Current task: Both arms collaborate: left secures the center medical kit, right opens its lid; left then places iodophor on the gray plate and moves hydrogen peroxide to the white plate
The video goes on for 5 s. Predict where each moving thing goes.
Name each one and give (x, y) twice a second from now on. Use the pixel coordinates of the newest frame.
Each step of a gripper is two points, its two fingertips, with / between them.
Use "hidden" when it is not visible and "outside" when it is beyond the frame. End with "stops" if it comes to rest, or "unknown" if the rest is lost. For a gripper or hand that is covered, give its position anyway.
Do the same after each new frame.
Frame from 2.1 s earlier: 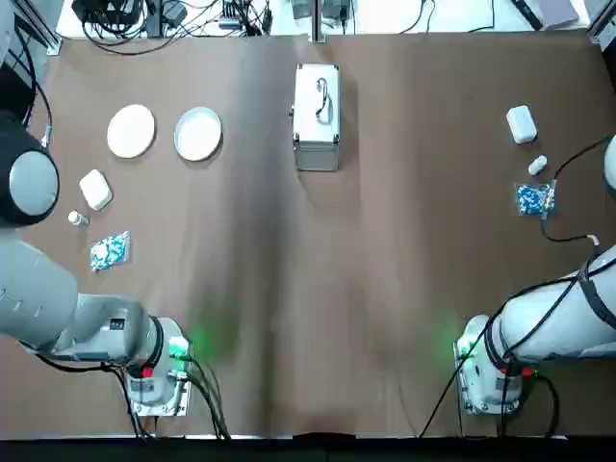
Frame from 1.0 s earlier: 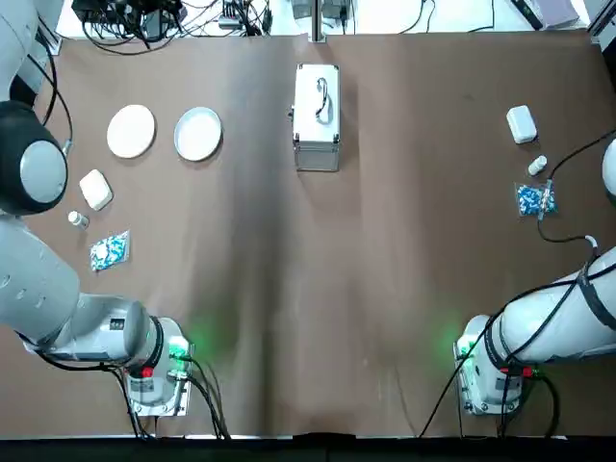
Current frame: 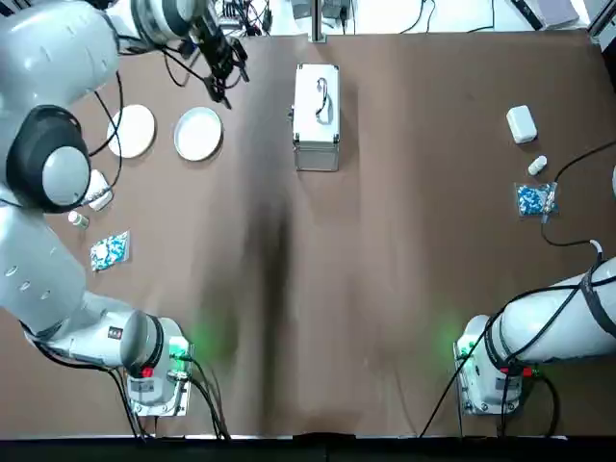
left gripper: (230, 108)/(247, 81) (254, 123)/(263, 97) (265, 125)/(269, 100) (273, 126)/(276, 103) (280, 128)/(283, 106) (287, 130)/(289, 109) (290, 129)/(292, 112) stops
right gripper: outside outside outside outside outside outside outside (432, 29)/(463, 22) (382, 42)/(411, 43) (342, 65)/(369, 71) (327, 64)/(349, 80)

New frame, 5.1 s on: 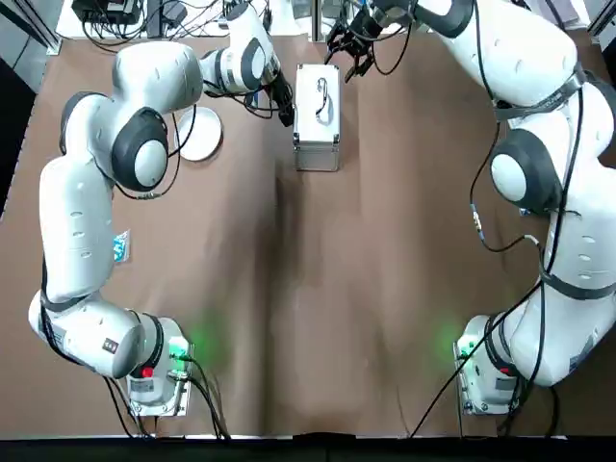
right gripper: (325, 64)/(346, 81) (322, 80)/(336, 89) (320, 84)/(330, 92) (320, 89)/(329, 96) (321, 92)/(327, 98) (321, 95)/(325, 99) (322, 94)/(326, 98) (323, 93)/(327, 97) (325, 92)/(329, 96) (331, 89)/(335, 93) (343, 85)/(346, 89)

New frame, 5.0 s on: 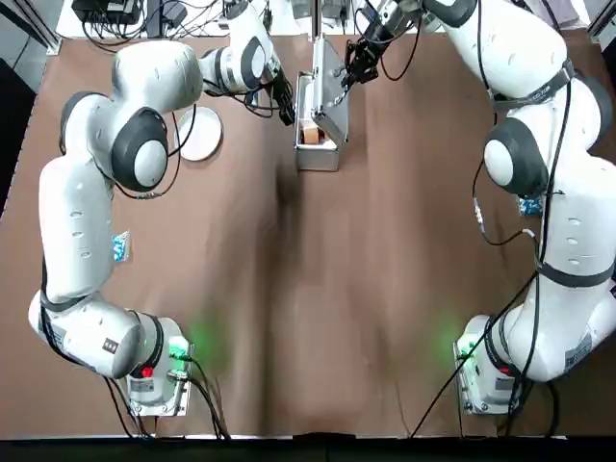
left gripper: (289, 125)/(292, 116) (289, 125)/(292, 116) (289, 125)/(292, 116) (289, 125)/(292, 116) (289, 125)/(292, 116) (289, 124)/(292, 116) (288, 116)/(292, 111) (275, 88)/(280, 85) (280, 87)/(284, 84) (295, 99)/(298, 94) (313, 121)/(314, 111)
right gripper: (343, 85)/(346, 89) (351, 85)/(355, 89) (354, 86)/(358, 90) (358, 88)/(362, 92) (362, 90)/(367, 94) (359, 96)/(372, 106) (365, 92)/(379, 103) (368, 87)/(385, 99) (394, 63)/(412, 79) (433, 34)/(453, 50) (466, 21)/(492, 29)

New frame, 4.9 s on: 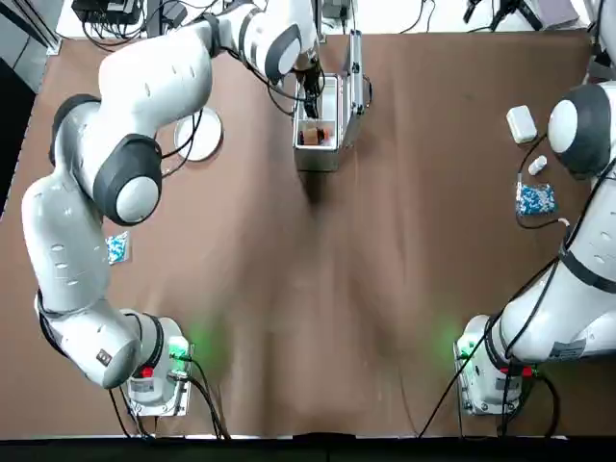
brown iodophor bottle with orange cap: (314, 136) (314, 136) (314, 136) (314, 136) (314, 136) (314, 136) (314, 136) (314, 136) (314, 136) (314, 134) (304, 117)
left gripper: (313, 118)/(314, 110) (313, 129)/(315, 114) (317, 136)/(319, 119) (322, 142)/(324, 124) (322, 144)/(324, 127) (322, 145)/(324, 129) (322, 147)/(324, 130) (321, 148)/(323, 131) (321, 147)/(322, 133) (322, 142)/(322, 130) (313, 123)/(312, 112)

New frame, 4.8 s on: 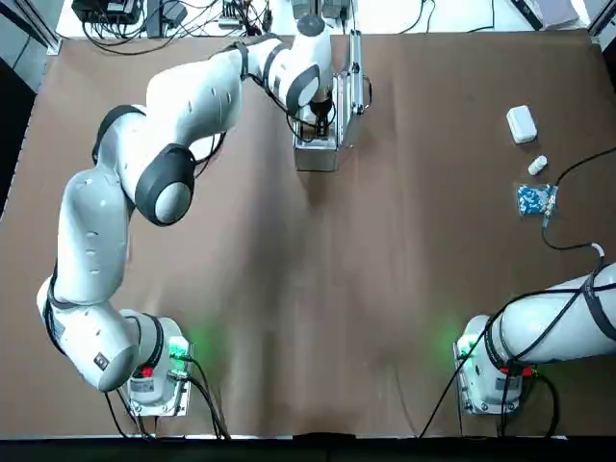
brown iodophor bottle with orange cap: (314, 131) (290, 96) (263, 65) (221, 49) (203, 45) (199, 44) (196, 53) (193, 70) (195, 99) (198, 118) (198, 124)
left gripper: (322, 137)/(322, 126) (299, 102)/(297, 91) (272, 70)/(269, 60) (229, 54)/(223, 43) (210, 49)/(203, 35) (205, 47)/(199, 34) (201, 56)/(197, 43) (196, 73)/(194, 60) (197, 101)/(195, 89) (197, 120)/(197, 108) (196, 120)/(199, 105)

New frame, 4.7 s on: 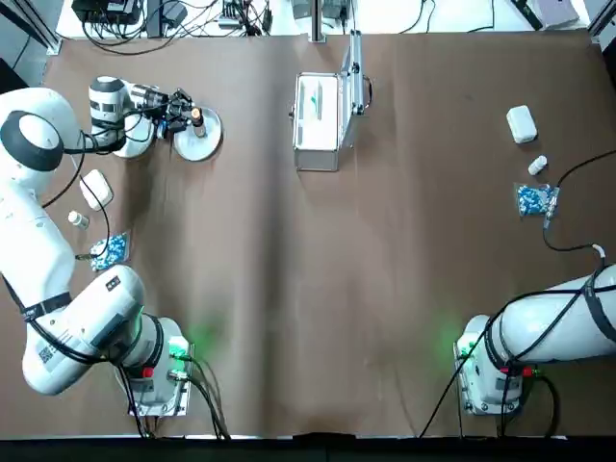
left gripper: (196, 124)/(197, 113) (195, 117)/(200, 99) (193, 110)/(202, 86) (203, 104)/(216, 75) (235, 97)/(254, 70) (250, 102)/(273, 81) (265, 108)/(291, 93) (273, 110)/(300, 97) (284, 112)/(308, 101) (292, 113)/(311, 104) (297, 113)/(315, 107)

